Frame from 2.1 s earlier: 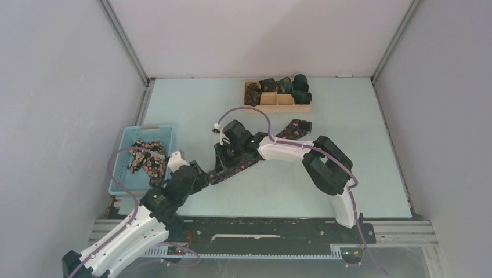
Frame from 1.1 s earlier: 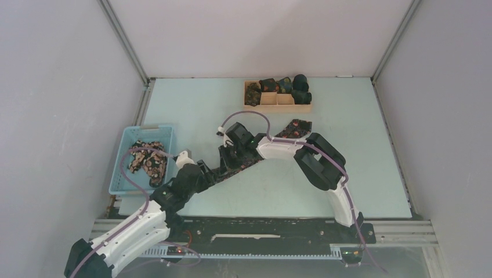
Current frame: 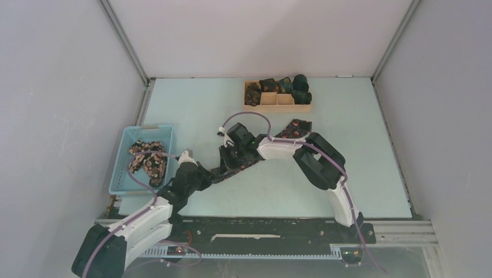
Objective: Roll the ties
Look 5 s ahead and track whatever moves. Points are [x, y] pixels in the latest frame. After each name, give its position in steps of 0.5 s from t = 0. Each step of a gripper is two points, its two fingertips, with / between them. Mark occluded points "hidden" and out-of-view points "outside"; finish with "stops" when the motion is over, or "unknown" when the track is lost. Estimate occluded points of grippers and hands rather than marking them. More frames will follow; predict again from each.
robot's left gripper: [215, 175]/[215, 175] [214, 173]/[214, 173] [214, 174]/[214, 174] [214, 175]/[214, 175] [214, 178]/[214, 178] [218, 178]/[218, 178] [223, 177]/[223, 177] [226, 176]/[226, 176] [225, 174]/[233, 173] [222, 172]/[235, 170] [217, 167]/[231, 165]
robot's right gripper: [220, 174]/[221, 174] [223, 171]/[225, 170] [222, 172]/[223, 172] [220, 176]/[221, 175] [218, 180]/[218, 180] [219, 182]/[220, 182] [226, 179]/[226, 179] [233, 172]/[233, 172] [235, 170]/[236, 170] [234, 165]/[236, 165] [230, 167]/[233, 166]

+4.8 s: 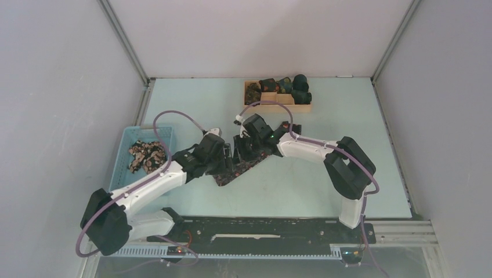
dark floral tie: [254, 154] [257, 154] [257, 154] [258, 154] [258, 154] [258, 154] [257, 154] [253, 155] [248, 158] [246, 159] [242, 161]
robot's left gripper: [220, 169]/[234, 167] [207, 174]/[221, 172] [203, 180]/[216, 177] [211, 177]/[222, 173] [214, 181]/[222, 176] [218, 180]/[225, 175] [222, 176]/[222, 176] [217, 174]/[217, 174] [212, 178]/[212, 178] stops
robot's right gripper: [232, 164]/[235, 164] [225, 168]/[227, 167] [227, 172]/[228, 172] [229, 173]/[230, 173] [229, 173]/[231, 173] [229, 173]/[231, 173] [229, 173]/[231, 173] [223, 171]/[224, 171] [218, 179]/[219, 178] [213, 183]/[214, 183] [217, 183]/[218, 182]

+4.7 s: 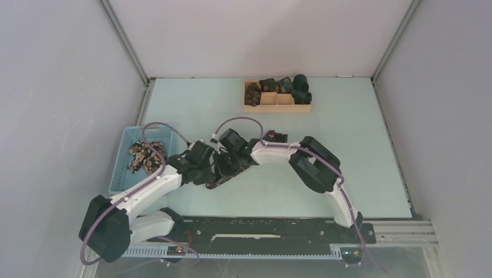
dark floral tie: [245, 160] [239, 162] [233, 164] [230, 165] [230, 164] [230, 163] [232, 163] stops
robot's left gripper: [210, 180]/[210, 180] [213, 178]/[213, 178] [207, 177]/[207, 177] [202, 177]/[202, 177] [206, 177]/[206, 177] [206, 176]/[214, 178] [205, 166]/[224, 166] [192, 172]/[210, 168] [192, 180]/[204, 173] stops
robot's right gripper: [214, 183]/[215, 182] [220, 181]/[221, 181] [229, 173]/[230, 172] [247, 167]/[248, 167] [255, 167]/[256, 167] [255, 163]/[257, 163] [252, 159]/[253, 159] [225, 156]/[227, 156] [209, 166]/[210, 166] [209, 173]/[209, 173] [211, 173]/[211, 173]

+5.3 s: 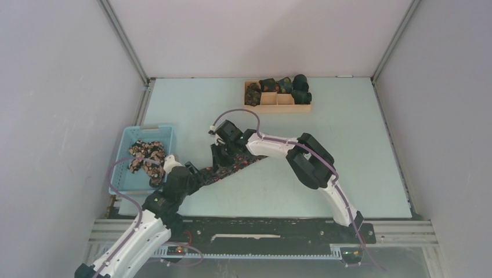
robot's left gripper: [195, 182]/[205, 175] [197, 182]/[207, 175] [203, 178]/[209, 174] [205, 174]/[205, 174] [204, 172]/[204, 172] [204, 172]/[204, 172] [204, 170]/[205, 170] [206, 168]/[206, 168] [203, 168]/[204, 168] [202, 166]/[202, 166] [209, 167]/[210, 167]
robot's right gripper: [213, 174]/[214, 174] [215, 175]/[216, 175] [215, 174]/[216, 174] [218, 170]/[219, 170] [233, 151]/[234, 151] [248, 155]/[249, 155] [257, 156]/[258, 156] [213, 167]/[213, 167] [218, 169]/[219, 169] [248, 144]/[249, 144] [256, 150]/[256, 150]

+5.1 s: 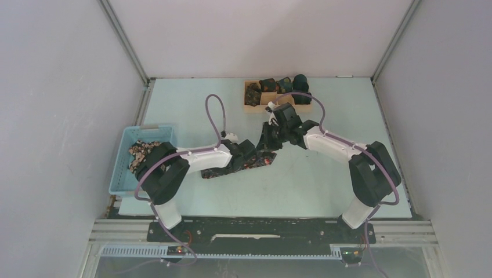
robot's left gripper: [211, 167]/[211, 167] [213, 167]/[214, 167] [213, 167]/[217, 168] [214, 166]/[223, 168] [207, 161]/[223, 161] [191, 169]/[207, 164] [190, 173]/[204, 166] [196, 173]/[209, 166] [201, 174]/[212, 167] [211, 168]/[215, 166] [211, 167]/[214, 166]
robot's right gripper: [257, 150]/[257, 150] [257, 150]/[258, 150] [257, 150]/[258, 150] [257, 149]/[257, 149] [247, 146]/[248, 146] [222, 153]/[224, 153] [215, 166]/[217, 166] [218, 167]/[219, 167] [220, 169]/[221, 168] [222, 168]/[223, 168] [226, 165]/[226, 165]

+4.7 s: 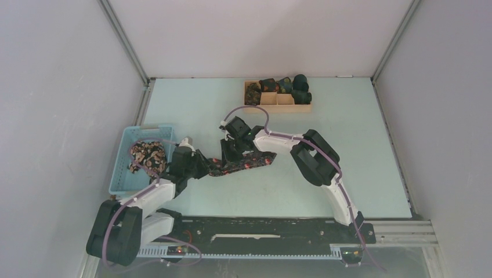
robot's left gripper: [212, 167]/[215, 166] [211, 167]/[214, 166] [211, 166]/[215, 166] [215, 165]/[219, 166] [221, 165]/[225, 166] [226, 165]/[231, 166] [227, 165]/[236, 167] [227, 166]/[238, 168] [229, 167]/[242, 169] [227, 165]/[231, 166] [218, 163]/[220, 163]
robot's right gripper: [222, 168]/[223, 168] [228, 159]/[229, 159] [247, 151]/[248, 151] [251, 150]/[252, 150] [257, 149]/[257, 149] [259, 149]/[260, 149] [257, 151]/[258, 151] [254, 153]/[255, 153] [252, 153]/[253, 153] [250, 155]/[251, 155] [249, 157]/[250, 157]

